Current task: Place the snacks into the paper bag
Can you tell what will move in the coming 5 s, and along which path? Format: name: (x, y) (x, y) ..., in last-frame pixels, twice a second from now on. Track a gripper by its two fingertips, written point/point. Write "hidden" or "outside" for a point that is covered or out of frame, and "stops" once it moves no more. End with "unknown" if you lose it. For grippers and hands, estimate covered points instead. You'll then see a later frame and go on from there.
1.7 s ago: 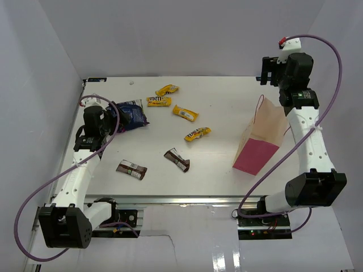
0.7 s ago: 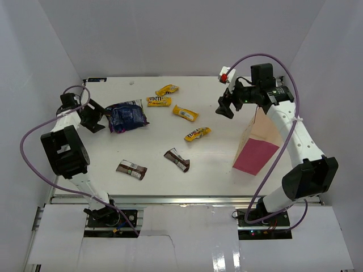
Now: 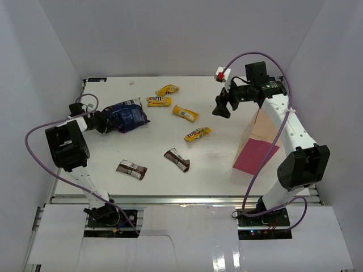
purple snack bag: (127, 115) (128, 113) (132, 110) (141, 108) (148, 110) (151, 109) (156, 112) (173, 102) (206, 77) (253, 67) (259, 85)
robot's left gripper: (119, 125)/(120, 123) (125, 109)/(125, 109) (137, 99)/(137, 99) (147, 96)/(147, 96) (160, 100)/(160, 100) (161, 100)/(161, 100) (158, 102)/(162, 95) (144, 84)/(153, 81) (144, 102)/(154, 97) (146, 103)/(155, 99) (148, 110)/(157, 105)
robot's right gripper: (212, 113)/(219, 98) (209, 111)/(212, 93) (180, 124)/(179, 104) (161, 120)/(162, 100) (154, 114)/(159, 95) (157, 108)/(158, 103) (159, 112)/(160, 108) (174, 107)/(175, 104) (214, 72)/(215, 68) (265, 67)/(269, 63) (276, 86)/(280, 81)

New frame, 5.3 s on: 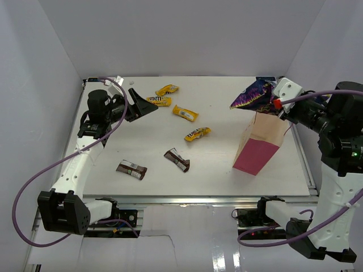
purple snack bag: (258, 97) (251, 116) (250, 128) (251, 136) (251, 138) hidden hidden (251, 138) stops
yellow candy packet: (197, 134) (197, 134) (197, 134) (197, 134) (197, 135) (197, 135) (197, 136) (231, 108) (249, 112) (254, 137) hidden
brown snack packet: (132, 169) (132, 169) (132, 169) (132, 169) (132, 169) (132, 169) (132, 169) (132, 169) (132, 169) (132, 169) (143, 151)
pink and tan paper bag: (261, 138) (259, 139) (253, 140) stops
robot's left gripper: (148, 111)/(157, 106) (149, 114)/(158, 109) (149, 114)/(158, 110) (149, 118)/(158, 114) (137, 135)/(149, 127) (130, 165)/(137, 151) (124, 175)/(130, 161) (123, 179)/(130, 165) (123, 181)/(131, 166) (122, 183)/(130, 168) (128, 173)/(133, 165)
robot's right gripper: (274, 98)/(277, 93) (261, 112)/(263, 107) (257, 124)/(258, 116) (254, 114)/(260, 95) (195, 134)/(196, 115) (200, 141)/(196, 127) (191, 138)/(191, 136) (215, 92)/(216, 88) (244, 108)/(246, 104) (242, 111)/(253, 96) (237, 122)/(246, 107)

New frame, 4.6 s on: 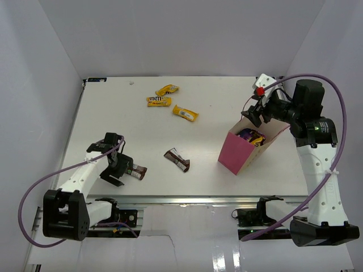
brown snack packet: (132, 169) (147, 145) (161, 120) (197, 108) (245, 112) (253, 129) (254, 131) stops
brown snack packet: (177, 160) (177, 160) (177, 160) (177, 160) (177, 160) (177, 160) (177, 160) (177, 160) (176, 159) (181, 141) (207, 102)
robot's left gripper: (122, 184)/(131, 169) (130, 169)/(132, 165) (146, 135)/(146, 135) (222, 105)/(222, 105) (251, 115)/(251, 115) (254, 115)/(261, 120) (217, 118)/(228, 125) (141, 145)/(157, 139) (138, 156)/(153, 147) (139, 155)/(155, 147) (150, 148)/(168, 145)
robot's right gripper: (241, 112)/(251, 97) (236, 124)/(245, 109) (235, 123)/(242, 108) (273, 76)/(290, 73) (285, 70)/(304, 70) (274, 74)/(291, 71) (239, 103)/(249, 83) (179, 152)/(183, 138) (180, 161)/(184, 155) (180, 151)/(180, 151) (223, 95)/(224, 94)

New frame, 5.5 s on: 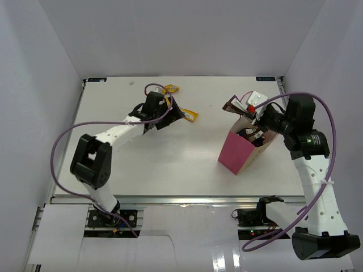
brown snack packet: (237, 108) (246, 131) (248, 133) (252, 133) stops
yellow packet with white label: (185, 113) (186, 113) (187, 112) (194, 112) (232, 106) (254, 117) (257, 131) (257, 136) stops
yellow M&M's packet: (159, 101) (159, 101) (159, 101) (159, 101) (159, 101) (159, 101) (159, 101) (159, 101) (159, 101) (159, 100) (159, 115)
robot's left gripper: (170, 123)/(184, 116) (178, 123)/(189, 111) (183, 113)/(185, 111) (189, 110)/(190, 110) (232, 102)/(232, 102) (258, 109)/(258, 110) (250, 104)/(260, 110) (156, 99)/(167, 91) (157, 108)/(164, 94) (159, 104)/(160, 102) (158, 116)/(158, 116)
robot's right gripper: (246, 113)/(247, 113) (241, 131)/(249, 117) (238, 134)/(245, 119) (243, 107)/(261, 91) (259, 85)/(283, 79) (269, 79)/(296, 76) (257, 88)/(282, 76) (237, 110)/(253, 90) (235, 114)/(250, 96) (235, 112)/(250, 94) (222, 113)/(234, 93)

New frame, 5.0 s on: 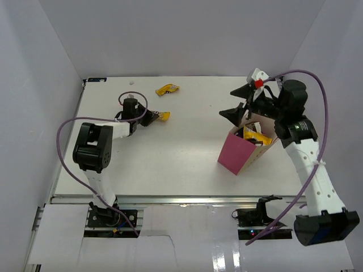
yellow M&M's packet: (159, 116) (167, 119) (170, 122) (177, 119) (203, 96) (256, 102) (257, 127) (259, 128) stops
crumpled yellow candy packet: (167, 90) (167, 90) (167, 90) (167, 90) (167, 90) (167, 90) (167, 90) (167, 90) (167, 91) (169, 103) (175, 127)
robot's left gripper: (158, 116)/(158, 116) (165, 123)/(165, 123) (169, 127)/(169, 127) (170, 129)/(173, 129) (160, 114)/(170, 116) (159, 93)/(173, 95) (162, 90)/(175, 92) (161, 88)/(173, 94) (165, 90)/(167, 91) (163, 104)/(165, 105) (170, 134)/(171, 135)
robot's right gripper: (219, 111)/(229, 93) (179, 117)/(190, 111) (171, 121)/(177, 121) (172, 124)/(172, 124) (210, 85)/(210, 85) (260, 101)/(261, 101) (257, 109)/(275, 107) (247, 115)/(271, 105) (245, 115)/(269, 105) (228, 134)/(240, 110) (200, 147)/(194, 123)

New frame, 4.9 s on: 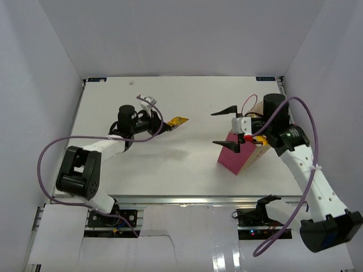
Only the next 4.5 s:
crumpled yellow candy packet: (176, 123) (172, 138) (173, 143) (173, 144) (173, 145) (181, 138) (202, 111) (242, 107) (255, 124) (261, 129)
robot's left gripper: (169, 125)/(170, 126) (169, 142)/(170, 143) (168, 148)/(168, 150) (167, 148)/(168, 150) (167, 148)/(168, 150) (167, 148)/(168, 150) (158, 130)/(167, 140) (157, 128)/(167, 136) (157, 129)/(167, 138) (155, 123)/(167, 131)
robot's right gripper: (212, 141)/(210, 116) (184, 158)/(176, 136) (180, 154)/(172, 132) (176, 149)/(173, 129) (178, 152)/(174, 139) (176, 147)/(175, 145) (207, 112)/(207, 111) (251, 110)/(252, 109) (260, 126)/(260, 126) (248, 123)/(264, 105)

